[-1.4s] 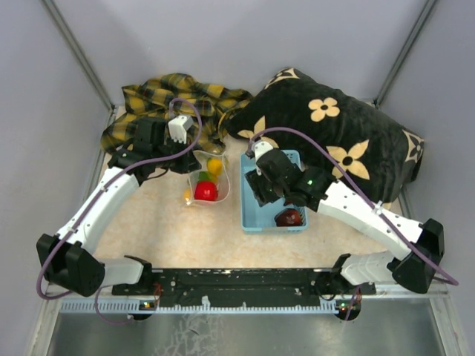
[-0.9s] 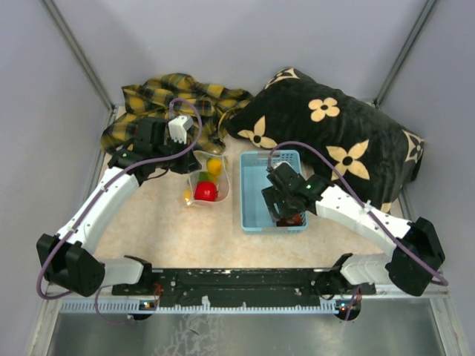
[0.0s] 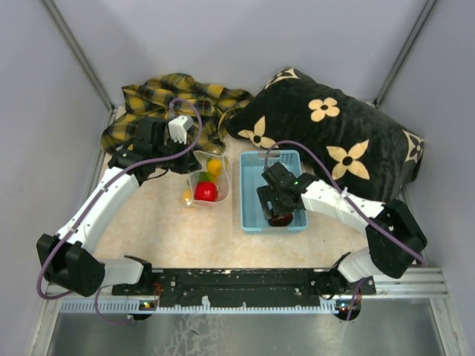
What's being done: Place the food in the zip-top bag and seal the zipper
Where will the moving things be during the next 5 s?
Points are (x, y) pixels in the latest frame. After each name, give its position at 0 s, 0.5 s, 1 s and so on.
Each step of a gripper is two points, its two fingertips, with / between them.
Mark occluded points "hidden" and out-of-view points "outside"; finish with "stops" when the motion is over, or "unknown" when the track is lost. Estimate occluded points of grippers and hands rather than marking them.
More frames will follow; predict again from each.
dark red apple: (281, 218) (281, 217) (282, 217) (282, 217) (283, 217) (283, 217) (283, 217) (283, 217) (281, 208) hidden (215, 168)
robot's right gripper: (268, 216)/(289, 210) (259, 199)/(280, 194) (268, 199)/(291, 195) (274, 213)/(297, 214) (270, 209)/(292, 200) (274, 221)/(288, 204) (277, 223)/(287, 206) (277, 224)/(287, 205) (276, 219)/(287, 202) (263, 202)/(276, 184) (225, 183)/(238, 162)

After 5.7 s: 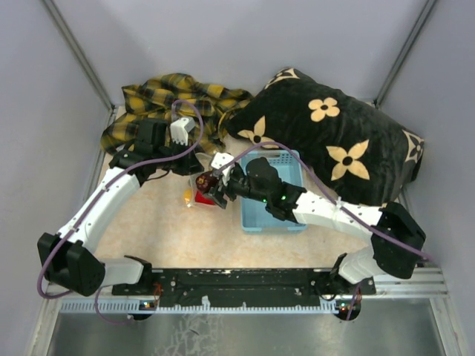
dark red apple: (208, 182) (211, 174) (210, 169) (216, 168) (230, 189) (229, 193) (229, 192) (228, 185) (228, 176) stops
clear zip-top bag: (207, 182) (200, 182) (204, 187) (206, 186) (216, 187) (215, 187) (216, 187) (215, 186) stops
bright red round fruit: (206, 194) (207, 188) (212, 191) (213, 189) (220, 193) (219, 195) (219, 195) (219, 194) stops
yellow lemon: hidden hidden hidden (209, 167) hidden (221, 173) (221, 173) (220, 174) hidden hidden hidden
small orange fruit: (191, 196) (181, 194) (189, 208) (191, 208) (201, 205) (197, 203) (197, 202) (195, 204) (194, 207) (194, 209) (193, 211)
green fruit: hidden (189, 182) (192, 190) (194, 190) (205, 190) (202, 190) (202, 190) (201, 190) (201, 192) stops
robot's left gripper: (203, 168)/(203, 168) (203, 169)/(203, 169) (205, 169)/(205, 169) (206, 171)/(206, 171) (212, 172)/(212, 172) (214, 172)/(214, 172) stops
robot's right gripper: (203, 193)/(213, 172) (210, 181)/(223, 163) (207, 177)/(224, 159) (209, 176)/(226, 158) (209, 178)/(226, 161) (221, 175)/(241, 158) (239, 200)/(253, 192) (238, 192)/(252, 188) (236, 187)/(249, 184) (242, 178)/(254, 176) (240, 183)/(250, 181)

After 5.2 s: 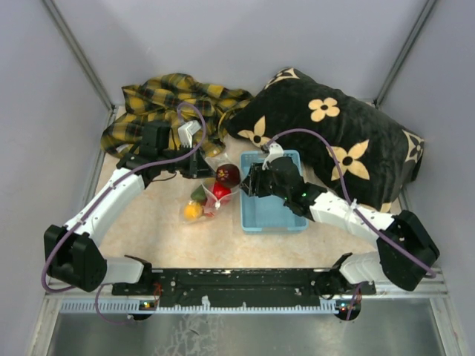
dark red apple: (228, 176) (225, 170) (224, 164) (219, 161) (217, 171) (219, 180) (215, 186) stops
clear zip-top bag: (212, 188) (214, 190) (219, 184) (221, 175) (219, 171) (216, 173) (212, 179) stops
bright red round fruit: (221, 191) (223, 190) (227, 182) (229, 169) (225, 163) (221, 166) (217, 173) stops
yellow lemon: hidden hidden hidden (221, 165) (219, 158) (215, 162) (210, 168) stops
small orange fruit: (192, 211) (200, 216) (213, 214) (222, 206) (217, 202) (213, 204) (203, 209) stops
green fruit: (199, 195) (202, 198) (208, 197) (212, 190) (209, 185) (205, 187) (198, 191) stops
robot's left gripper: (216, 174)/(216, 174) (216, 175)/(216, 175) (214, 174)/(214, 174) (200, 167)/(200, 167) (199, 157)/(199, 157) (198, 162)/(198, 162) (201, 166)/(201, 166) stops
robot's right gripper: (240, 184)/(250, 182) (235, 178)/(243, 177) (242, 169)/(242, 168) (245, 158)/(245, 158) (240, 157)/(240, 157) (238, 162)/(241, 160) (246, 170)/(262, 161) (277, 194)/(296, 187) (282, 198)/(298, 192) (283, 199)/(298, 194) (283, 190)/(294, 187)

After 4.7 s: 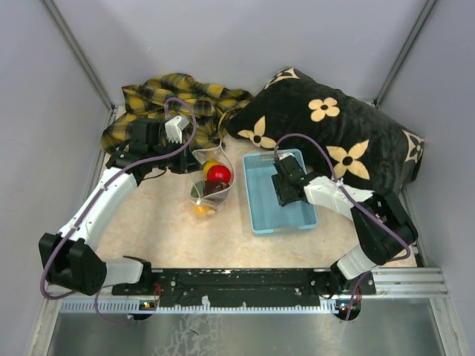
dark red apple: (215, 188) (215, 188) (215, 188) (216, 189) (217, 190) (217, 191) (217, 192) (221, 192) stops
small dark red fruit: hidden hidden hidden (224, 163) (224, 175) (226, 178) stops
clear zip-top bag: (212, 179) (212, 179) (212, 180) (212, 181) (212, 182) (212, 182) (213, 184) (216, 184) stops
yellow lemon: (211, 168) (211, 169) (212, 169) (212, 170) (212, 170) (212, 170) (211, 171) (213, 174) (216, 177) stops
small orange fruit: (201, 209) (201, 209) (201, 209) (200, 209) (198, 208) (197, 208) (198, 210) (209, 212) (224, 214) (222, 214) (218, 215)
green fruit: (198, 191) (198, 191) (198, 191) (197, 191) (197, 191) (197, 191) (197, 193) (203, 197) (212, 200) (211, 200) (208, 199)
robot's left gripper: (202, 167)/(202, 167) (203, 167)/(203, 167) (203, 168)/(203, 168) (204, 168)/(204, 168) (204, 168)/(204, 168) (205, 168)/(205, 168) (206, 171)/(206, 171) (205, 173)/(205, 173) (208, 178)/(208, 178) (207, 176)/(207, 176) (207, 173)/(207, 173)
robot's right gripper: (283, 198)/(295, 195) (277, 173)/(289, 169) (244, 160)/(256, 154) (215, 161)/(226, 154) (210, 163)/(225, 153) (226, 167)/(238, 159) (235, 172)/(237, 171) (235, 144)/(235, 144) (229, 163)/(238, 156) (232, 183)/(242, 173) (222, 208)/(231, 196)

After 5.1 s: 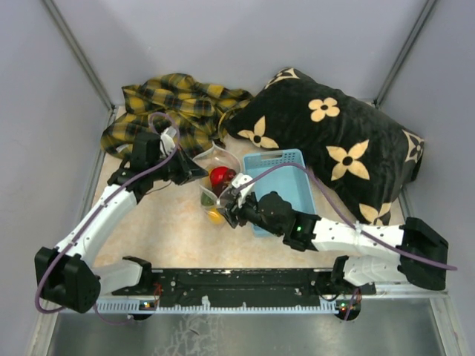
dark red apple: (222, 190) (226, 190) (230, 189) (231, 192) (232, 191) (232, 191) (233, 191) (230, 193) (227, 196) (219, 196) (214, 198)
small dark red fruit: (229, 177) (229, 172) (229, 168) (235, 174) (238, 175) (240, 175) (241, 175) (232, 177) (222, 179) (221, 181) (222, 185)
clear zip-top bag: (218, 182) (220, 181) (222, 180) (224, 184) (228, 183) (230, 184) (231, 184) (227, 187) (222, 190) (222, 192) (222, 194)
bright red round fruit: (220, 177) (220, 176) (220, 175) (224, 177) (227, 177) (229, 177) (231, 177) (224, 180) (216, 182) (214, 185) (214, 187)
yellow lemon: (214, 179) (213, 182) (213, 186) (215, 180) (213, 185) (215, 185) hidden hidden hidden hidden (208, 205)
small orange fruit: (217, 215) (225, 213) (233, 212) (232, 215) (232, 216) (232, 216) (232, 216) (234, 215) (237, 214) (237, 216) (238, 219)
green fruit: (208, 199) (214, 199) (220, 200) (219, 202) (220, 200) (220, 200) (220, 200) (219, 204) (217, 209) (219, 211) (221, 213)
robot's left gripper: (208, 173)/(208, 173) (209, 172)/(209, 172) (207, 172)/(207, 172) (199, 172)/(209, 169) (207, 162)/(217, 171) (233, 163)/(237, 182) (233, 173)/(235, 187) (233, 184)/(233, 184) (224, 191)/(224, 191) (223, 185)/(223, 185) (222, 179)/(223, 180)
robot's right gripper: (217, 208)/(227, 196) (218, 201)/(226, 195) (231, 185)/(232, 185) (234, 191)/(235, 191) (241, 194)/(242, 193) (243, 194)/(243, 193) (244, 192)/(244, 192) (244, 191)/(245, 191) (237, 184)/(237, 182) (230, 187)/(232, 178) (232, 183)/(232, 182)

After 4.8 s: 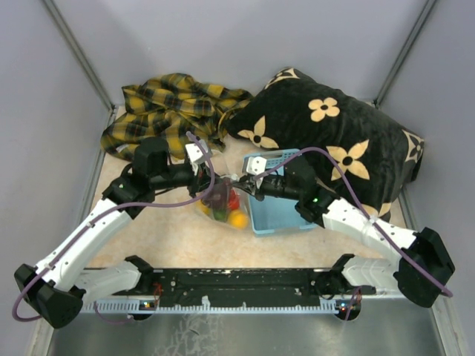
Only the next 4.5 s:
dark red apple: (215, 197) (210, 200) (207, 201) (207, 203) stops
bright red round fruit: (213, 187) (215, 187) (217, 189) (218, 192) (219, 194) stops
yellow lemon: (206, 206) (213, 201) (216, 200) (217, 203) stops
robot's left gripper: (223, 180)/(223, 180) (219, 172)/(224, 184) (234, 165)/(233, 189) (243, 175)/(240, 189) (242, 185)/(241, 189) (235, 185)/(235, 185) (236, 186)/(236, 186) (237, 187)/(237, 187) (237, 186)/(237, 186) (234, 185)/(234, 185)
robot's right gripper: (231, 183)/(231, 182) (235, 184)/(235, 183) (237, 187)/(237, 187) (237, 189)/(237, 188) (237, 189)/(237, 189) (238, 188)/(238, 188) (238, 193)/(239, 185) (237, 190)/(238, 186) (241, 186)/(241, 185) (245, 188)/(248, 182)

